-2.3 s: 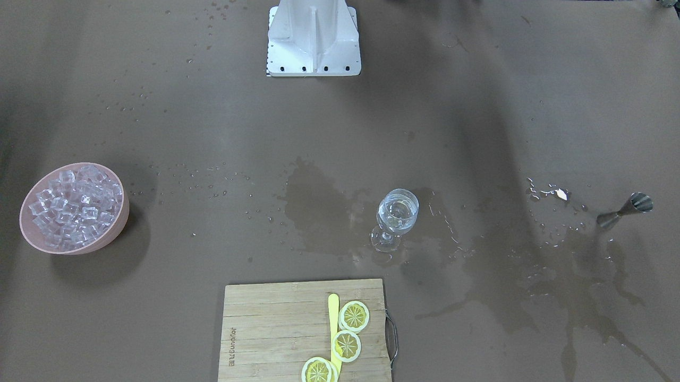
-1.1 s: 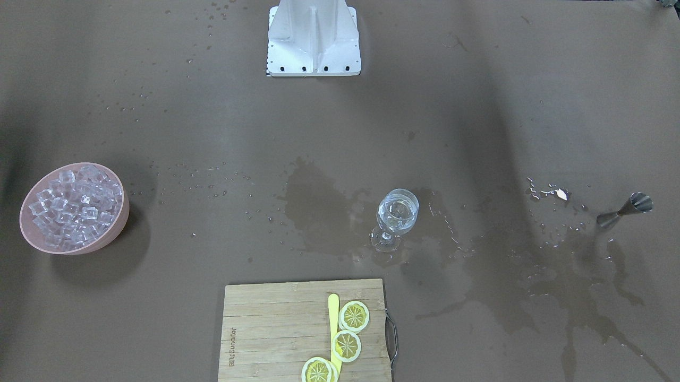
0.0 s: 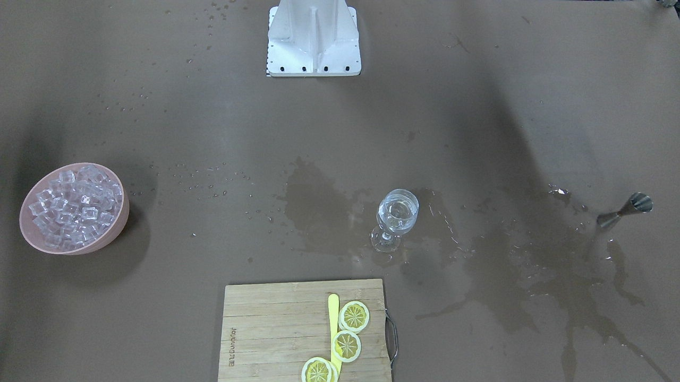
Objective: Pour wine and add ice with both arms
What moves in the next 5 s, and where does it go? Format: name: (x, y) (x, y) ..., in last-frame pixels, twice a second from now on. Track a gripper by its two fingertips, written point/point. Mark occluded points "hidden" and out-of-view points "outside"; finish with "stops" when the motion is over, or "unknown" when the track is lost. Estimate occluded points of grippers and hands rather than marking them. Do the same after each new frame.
robot's left gripper: outside outside outside outside/(658, 180) (657, 187)/(628, 189) (649, 190)/(618, 194) (642, 192)/(610, 197) (635, 200)/(603, 204) (628, 207)/(597, 211) stops
robot's right gripper: outside outside (74, 242)/(29, 240) (99, 235)/(61, 234) (86, 216)/(51, 214) (92, 221)/(64, 220) (110, 220)/(83, 219) (107, 218)/(84, 217) (99, 217)/(90, 217) (96, 216)/(96, 216) (98, 208)/(97, 208)

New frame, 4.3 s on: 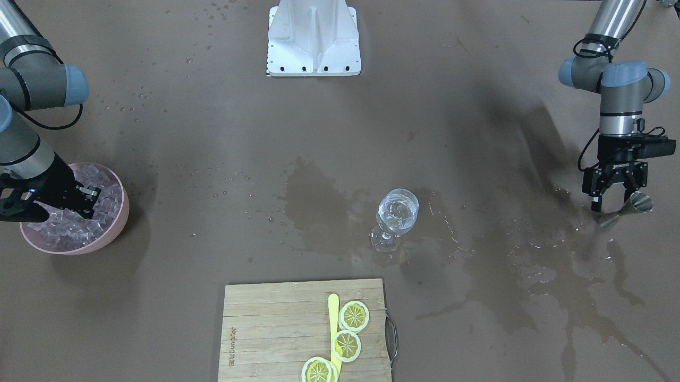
robot's left gripper: (627, 207)/(596, 212) (628, 208)/(598, 213) (629, 211)/(601, 215) (639, 213)/(610, 218) (643, 214)/(615, 219) (646, 218)/(618, 224) (644, 220)/(618, 226) (639, 222)/(619, 226) (638, 223)/(621, 226) (635, 223)/(621, 226) (628, 226)/(618, 228)
robot's right gripper: (95, 217)/(95, 217) (98, 212)/(98, 212) (103, 206)/(86, 205) (105, 205)/(72, 202) (95, 208)/(78, 206) (92, 208)/(80, 207) (91, 209)/(81, 208) (93, 210)/(75, 208) (92, 212)/(71, 210) (85, 214)/(75, 213) (78, 220)/(67, 219)

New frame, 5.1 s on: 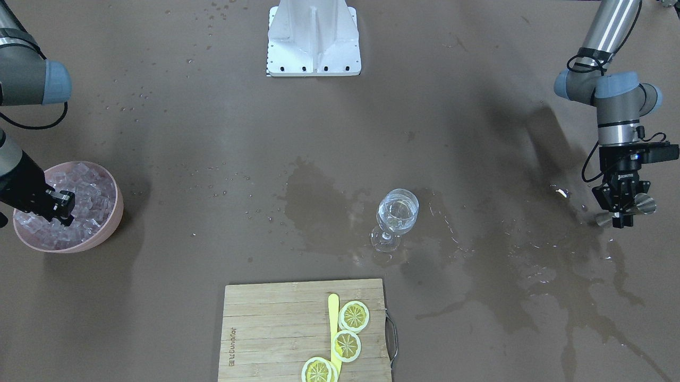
steel jigger: (626, 211) (625, 210) (625, 209) (628, 208) (635, 208) (550, 216) (500, 207) (467, 192) (462, 189) (460, 190) (454, 194)
clear ice cube: (53, 224) (45, 229) (36, 233) (34, 226) (38, 208) (34, 194) stops
robot's left gripper: (627, 227)/(618, 228) (623, 228)/(615, 229) (624, 227)/(615, 228) (635, 228)/(624, 229) (636, 230)/(623, 232) (555, 244)/(542, 244) (480, 233)/(468, 233) (466, 215)/(455, 215) (470, 213)/(458, 212) (471, 215)/(460, 215) (463, 217)/(452, 217)
robot's right gripper: (74, 223)/(64, 221) (66, 231)/(55, 229) (61, 234)/(49, 232) (54, 232)/(40, 232) (63, 204)/(49, 204) (62, 191)/(47, 191) (52, 191)/(37, 191) (54, 193)/(40, 193) stops

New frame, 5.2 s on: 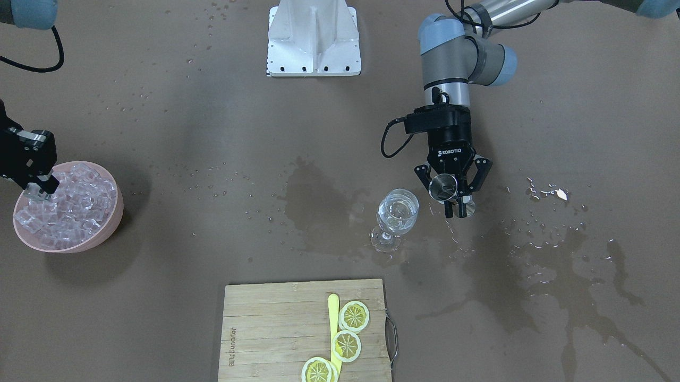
clear ice cube: (34, 190) (36, 190) (38, 190) (39, 190) (37, 191) (37, 192) (57, 197) (80, 202) (107, 210) (134, 221) (165, 245)
robot's left gripper: (462, 218)/(451, 218) (465, 220)/(455, 221) (467, 222)/(457, 223) (465, 223)/(454, 224) (469, 223)/(458, 225) (473, 224)/(463, 226) (469, 221)/(459, 223) stops
robot's right gripper: (59, 191)/(44, 191) (61, 191)/(46, 192) (64, 190)/(49, 191) (63, 190)/(48, 191) (62, 192)/(47, 192) (67, 195)/(52, 195) (82, 199)/(67, 200) (97, 200)/(82, 201) (122, 205)/(107, 206) (152, 219)/(137, 220) (183, 240)/(168, 241)

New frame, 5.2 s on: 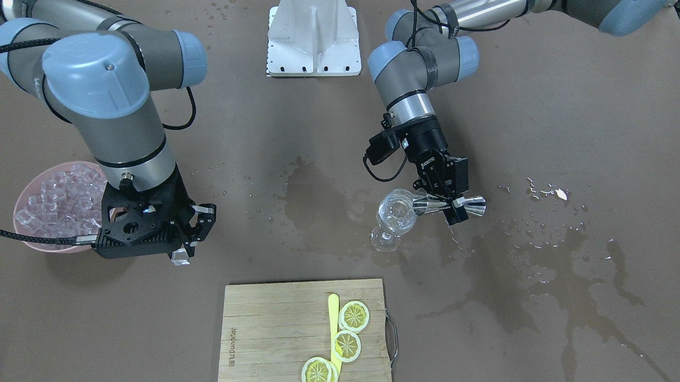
steel jigger: (447, 205) (451, 202) (455, 200) (453, 194) (450, 187) (511, 190) (568, 193) hidden hidden hidden (675, 195)
clear ice cube: (180, 257) (183, 259) (187, 261) (186, 261) (184, 260) (226, 246) (277, 228) (335, 207) (393, 187) (403, 193) (408, 200)
robot's left gripper: (463, 221)/(457, 223) (466, 219)/(459, 221) (470, 217)/(464, 219) (467, 210)/(460, 213) (467, 205)/(458, 208) (509, 212)/(498, 214) (599, 222)/(586, 222) outside outside outside outside/(677, 210)
robot's right gripper: (193, 253)/(179, 255) (202, 257)/(187, 259) (202, 258)/(187, 260) (199, 258)/(184, 260) (198, 257)/(183, 259) (219, 255)/(204, 256) (288, 225)/(274, 227) (352, 192)/(339, 195) (398, 187)/(386, 191) (417, 196)/(405, 199) (414, 199)/(403, 203)

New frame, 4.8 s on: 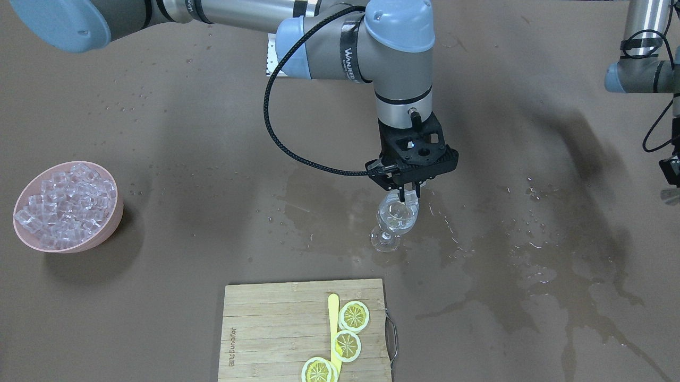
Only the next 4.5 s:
steel jigger: (679, 194) (667, 196) (655, 198) (640, 198) (625, 197) (618, 196) stops
clear ice cube: (410, 197) (404, 206) (397, 214) stops
robot's left gripper: outside (670, 213)/(661, 214) (638, 217)/(630, 217) (624, 218)/(615, 217) (617, 217)/(608, 216) (625, 216)/(598, 214) (633, 206)/(598, 203) (639, 189)/(604, 185) (640, 170)/(605, 165) (657, 165)/(624, 160)
robot's right gripper: (416, 198)/(405, 201) (413, 201)/(401, 204) (428, 197)/(380, 210) (355, 236)/(302, 251) (217, 270)/(159, 282) (95, 275)/(35, 286) (23, 273)/outside outside outside outside

